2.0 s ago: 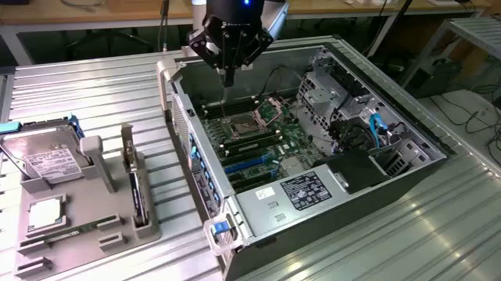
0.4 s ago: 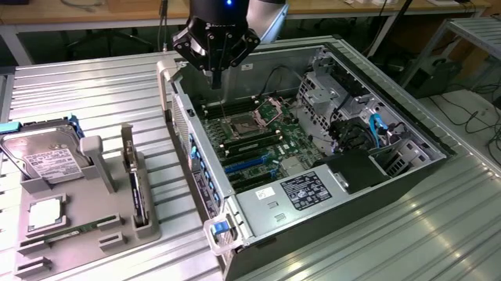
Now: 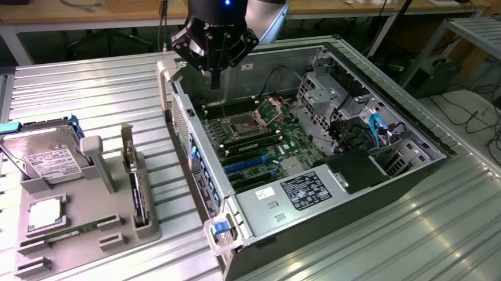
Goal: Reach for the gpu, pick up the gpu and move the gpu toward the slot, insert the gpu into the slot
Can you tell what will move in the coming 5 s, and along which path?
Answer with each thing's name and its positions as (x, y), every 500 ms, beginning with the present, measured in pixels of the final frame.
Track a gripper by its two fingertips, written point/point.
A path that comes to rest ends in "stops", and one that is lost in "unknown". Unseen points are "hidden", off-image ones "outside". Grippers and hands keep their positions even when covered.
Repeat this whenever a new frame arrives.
gripper: (214, 86)/(214, 86) (212, 87)/(212, 87) (211, 87)/(210, 87) (209, 87)/(208, 87) (207, 87)/(207, 87) (206, 88)/(206, 88) (204, 88)/(204, 88) (203, 88)/(202, 88) (201, 88)/(201, 89) (199, 89)/(199, 89) (197, 89)/(197, 89)

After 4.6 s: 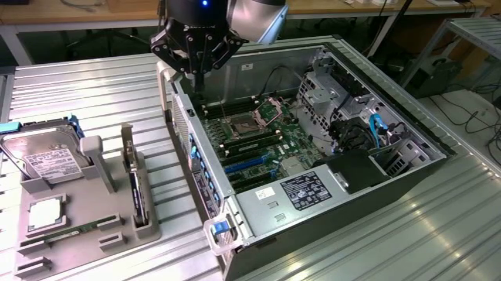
gripper: (199, 89)/(198, 89) (197, 89)/(197, 89) (195, 90)/(194, 90) (193, 90)/(192, 90) (191, 90)/(190, 90) (189, 91)/(188, 91) (187, 91)/(186, 91) (184, 91)/(184, 91) (182, 92)/(182, 92) (179, 93)/(179, 93) (176, 95)/(176, 95)

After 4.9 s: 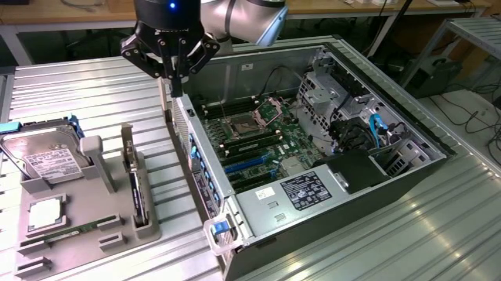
gripper: (177, 94)/(177, 94) (174, 96)/(174, 96) (172, 98)/(171, 98) (169, 100)/(168, 100) (166, 102)/(165, 102) (161, 106)/(161, 106) (156, 109)/(156, 109) (152, 112)/(151, 112) (147, 115)/(146, 115) (142, 118)/(142, 118) (138, 121)/(137, 121)

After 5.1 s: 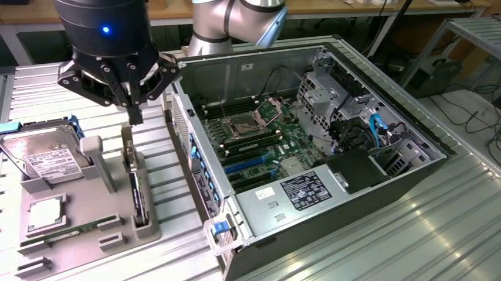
gripper: (137, 121)/(136, 121) (132, 124)/(132, 124) (128, 127)/(127, 127) (122, 129)/(121, 129) (114, 131)/(113, 131) (104, 134)/(103, 134) (103, 135)/(102, 135) (103, 135)/(102, 135) (103, 135)/(102, 135) (108, 134)/(96, 136) (120, 131)/(83, 137)

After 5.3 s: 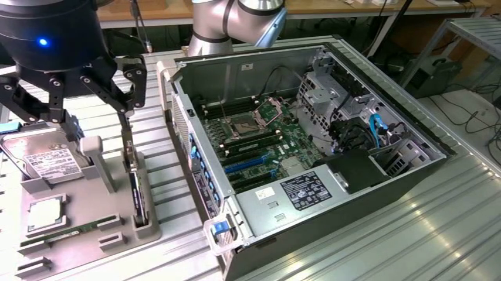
gripper: (125, 129)/(78, 137) (128, 131)/(80, 139) (129, 135)/(82, 143) (130, 135)/(84, 144) (131, 137)/(86, 146) (132, 140)/(88, 149) (133, 142)/(89, 151) (133, 144)/(90, 153) (134, 145)/(91, 154) stops

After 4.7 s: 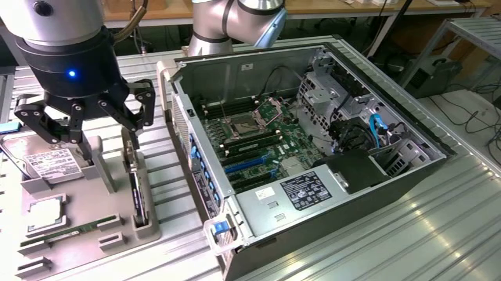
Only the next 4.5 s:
gripper: (134, 147)/(92, 156) (135, 148)/(92, 157) (135, 149)/(93, 158) (135, 150)/(93, 159) (136, 152)/(94, 161) (137, 154)/(95, 163) (139, 155)/(98, 164) (141, 155)/(101, 165) (142, 157)/(102, 166) (143, 160)/(104, 170)

